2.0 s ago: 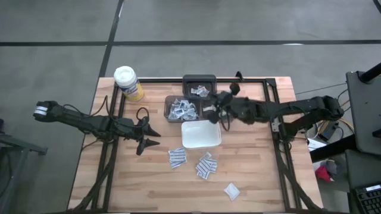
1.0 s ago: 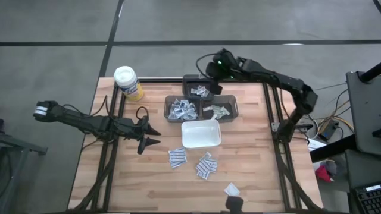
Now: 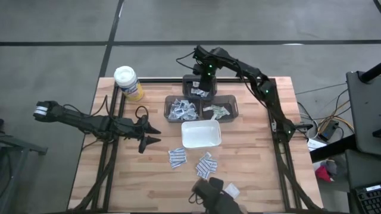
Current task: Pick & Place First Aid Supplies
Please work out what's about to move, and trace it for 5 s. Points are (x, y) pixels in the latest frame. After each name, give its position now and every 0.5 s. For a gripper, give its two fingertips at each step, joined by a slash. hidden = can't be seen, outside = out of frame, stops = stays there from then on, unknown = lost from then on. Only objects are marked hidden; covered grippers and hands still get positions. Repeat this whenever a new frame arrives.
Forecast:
robot's left gripper: (161, 133)/(161, 140) (160, 133)/(161, 139) (160, 133)/(161, 139) (160, 133)/(161, 139) (161, 133)/(161, 140) (161, 135)/(160, 143) (160, 140)/(158, 147) stops
robot's right gripper: (203, 84)/(203, 84) (205, 88)/(205, 88) (205, 88)/(205, 88) (206, 87)/(207, 85) (212, 84)/(212, 84) (220, 109)/(220, 109) (225, 148)/(225, 148) (229, 176)/(229, 176) (233, 186)/(233, 186) (234, 193)/(234, 193) (235, 191)/(235, 191)

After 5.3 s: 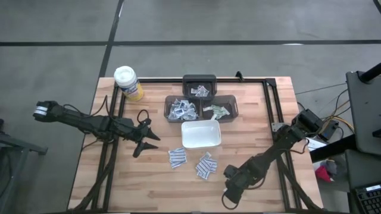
white gauze packet: (232, 191) hidden hidden hidden (227, 178) (213, 160) (203, 137) hidden hidden hidden hidden
robot's right gripper: (235, 192)/(237, 189) (234, 191)/(237, 188) (236, 189)/(237, 187) (237, 187)/(237, 187) (233, 180)/(233, 180) (213, 157)/(213, 157) (202, 136)/(202, 136) (203, 127)/(203, 127) (204, 133)/(204, 133) (203, 131)/(203, 131) (203, 134)/(203, 134)

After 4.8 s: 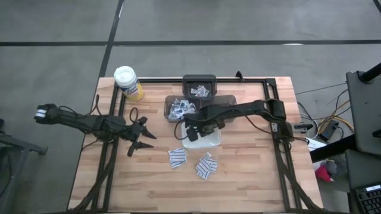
robot's right gripper: (203, 133)/(203, 133) (203, 135)/(203, 135) (202, 135)/(203, 135) (202, 136)/(205, 134) (208, 153)/(209, 150) (216, 168)/(217, 166) (224, 170)/(225, 168) (228, 168)/(229, 167) (218, 168)/(220, 167) (215, 164)/(219, 162) (214, 161)/(218, 160)

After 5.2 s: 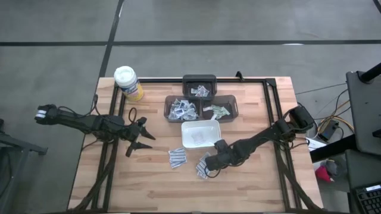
strip of wrapped bandages: (210, 165) (209, 165) (209, 164) hidden hidden hidden hidden hidden (193, 121) (196, 127) (198, 135)
robot's right gripper: (214, 161)/(218, 160) (213, 162)/(216, 161) (214, 161)/(215, 161) (217, 159)/(217, 159) (235, 149)/(235, 149) (235, 144)/(235, 144) (223, 130)/(223, 130) (204, 116)/(205, 116) (196, 115)/(196, 115) (198, 123)/(198, 123) (200, 131)/(200, 131)

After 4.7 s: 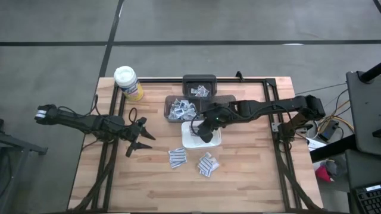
strip of wrapped bandages: (197, 131) (198, 137) (200, 137) (202, 137) hidden hidden hidden hidden hidden (200, 136) (200, 136)
robot's right gripper: (199, 126)/(199, 126) (200, 133)/(200, 133) (201, 132)/(201, 132) (204, 133)/(204, 133) (200, 131)/(200, 131) (199, 130)/(199, 130) (201, 130)/(201, 130) (202, 130)/(202, 130) (200, 132)/(202, 129) (211, 132)/(213, 130) (214, 153)/(215, 151)

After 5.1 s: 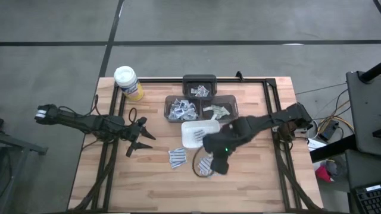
robot's right gripper: (216, 158)/(217, 155) (215, 169)/(217, 166) (209, 171)/(212, 168) (208, 169)/(212, 166) (205, 170)/(209, 168) (207, 166)/(211, 165) (209, 164)/(212, 163) (206, 166)/(209, 165) (208, 166)/(209, 166) (211, 167)/(211, 167) (212, 166)/(212, 166)

